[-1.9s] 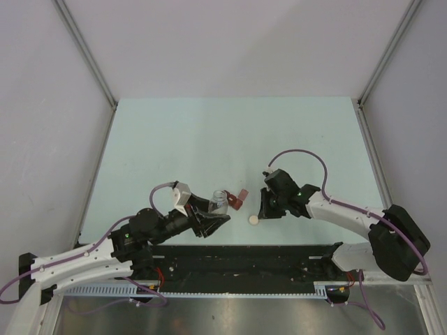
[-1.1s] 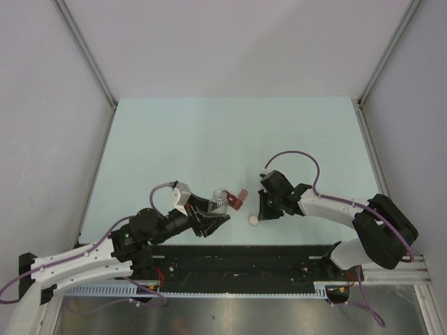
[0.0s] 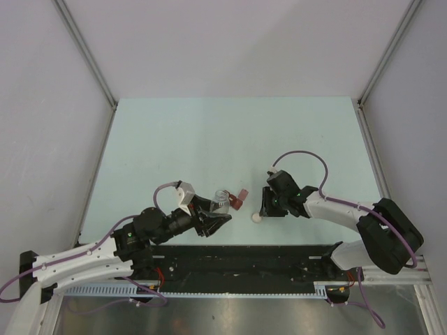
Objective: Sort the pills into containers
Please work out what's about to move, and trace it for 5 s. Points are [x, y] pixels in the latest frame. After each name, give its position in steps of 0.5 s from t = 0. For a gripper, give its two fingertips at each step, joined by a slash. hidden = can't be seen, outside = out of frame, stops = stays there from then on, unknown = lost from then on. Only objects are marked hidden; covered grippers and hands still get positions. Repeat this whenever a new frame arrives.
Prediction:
small round bottle cap: [256, 218] [267, 208] [267, 200] [262, 201] [259, 202] [259, 202] [260, 201] [263, 199] [263, 199] [265, 198] [267, 197]
robot's right gripper: [261, 214]/[268, 214] [273, 212]/[275, 212] [277, 214]/[277, 214] [282, 199]/[288, 200] [267, 200]/[273, 201] [263, 202]/[269, 203] [265, 201]/[267, 201] [269, 198]/[270, 199] [269, 196]/[273, 197] [272, 197]/[276, 198] [276, 197]/[282, 199]

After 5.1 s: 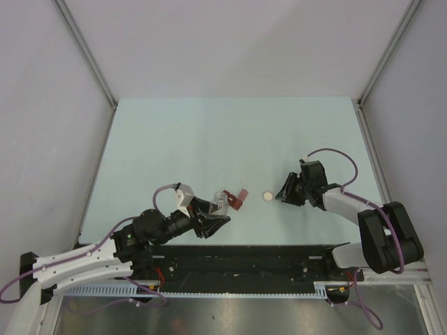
small round bottle cap: [267, 197] [267, 197] [267, 197] [267, 197] [267, 197] [267, 197] [265, 186] [259, 180] [255, 177] stops
robot's right gripper: [277, 197]/[283, 199] [274, 194]/[283, 198] [274, 193]/[282, 197] [273, 191]/[280, 195] [272, 191]/[279, 194] [271, 191]/[278, 194] [276, 195]/[276, 195] [276, 195]/[276, 195] [272, 187]/[287, 190] [254, 198]/[268, 195] [254, 188]/[267, 184]

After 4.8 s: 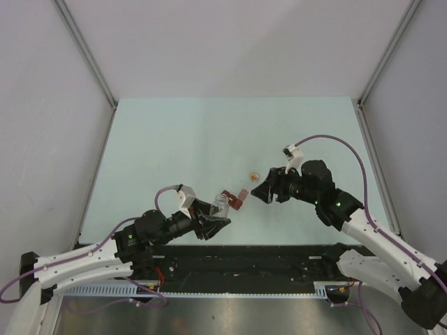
clear pill bottle: [219, 207] [224, 212] [228, 214] stops
robot's left gripper: [224, 209]/[231, 219] [225, 215]/[234, 224] [228, 214]/[236, 224] [232, 213]/[239, 224] [232, 213]/[240, 224] [231, 213]/[239, 223] [231, 212]/[239, 223] [231, 209]/[241, 223] [232, 211]/[240, 221] [233, 211]/[240, 221] [229, 214]/[237, 225]
robot's right gripper: [252, 191]/[265, 188] [256, 192]/[270, 188] [236, 205]/[249, 199] [229, 208]/[244, 203] [229, 211]/[236, 207] [228, 211]/[236, 207] [228, 210]/[236, 207] [229, 210]/[237, 207] [231, 206]/[238, 204] [231, 206]/[239, 204] [237, 193]/[250, 192]

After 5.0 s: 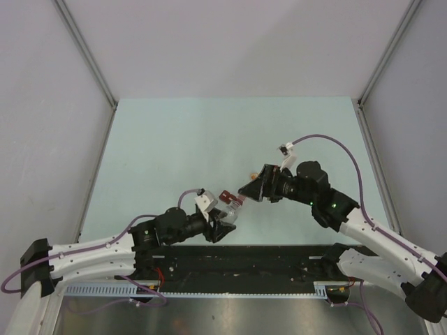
robot's left gripper: [228, 215]/[235, 225] [219, 213]/[227, 220] [228, 209]/[236, 217] [226, 211]/[234, 218] [221, 208]/[230, 215] [222, 207]/[231, 214] [219, 209]/[228, 216] stops
robot's right gripper: [239, 190]/[252, 190] [256, 191]/[272, 191] [265, 191]/[282, 192] [271, 191]/[288, 192] [272, 191]/[289, 192] [273, 192]/[291, 193] stops

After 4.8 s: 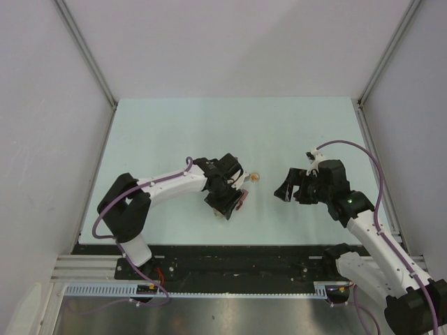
clear pill bottle: [225, 207] [225, 207] [226, 207] [226, 207] [226, 207] [226, 207] [226, 207] [226, 205] [224, 203] [225, 194] [197, 175]
robot's left gripper: [219, 211]/[228, 218] [218, 210]/[228, 217] [219, 208]/[229, 216] [220, 209]/[229, 217] [218, 210]/[228, 217] [218, 209]/[227, 216] [218, 209]/[227, 216] [219, 207]/[228, 215] [218, 206]/[227, 213] [217, 197]/[226, 207] [196, 174]/[207, 185]
robot's right gripper: [276, 193]/[293, 194] [276, 193]/[293, 194] [276, 193]/[294, 194] [276, 193]/[293, 194] [276, 193]/[293, 194] [276, 193]/[293, 194] [277, 192]/[294, 194] [278, 191]/[295, 193] [280, 189]/[298, 191] [283, 187]/[301, 190] [286, 186]/[304, 189]

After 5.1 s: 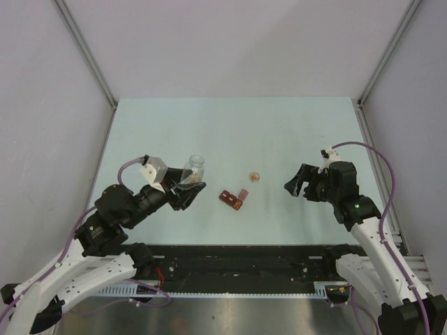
clear pill bottle: [192, 172] [186, 172] [184, 175] [183, 177] [183, 177] [183, 177] [182, 178] [181, 178] stops
robot's left gripper: [196, 171]/[206, 182] [190, 171]/[201, 181] [185, 174]/[195, 183] [187, 177]/[198, 186] [187, 177]/[197, 186] [186, 177]/[196, 186] [185, 178]/[196, 186] [184, 178]/[194, 186] stops
robot's right gripper: [286, 185]/[304, 189] [284, 175]/[305, 179] [285, 166]/[304, 171] [281, 166]/[301, 170] [264, 161]/[285, 160] [253, 168]/[273, 166] [248, 175]/[267, 171] [248, 177]/[265, 173] [247, 179]/[262, 175] [249, 177]/[261, 174] [251, 176]/[260, 174]

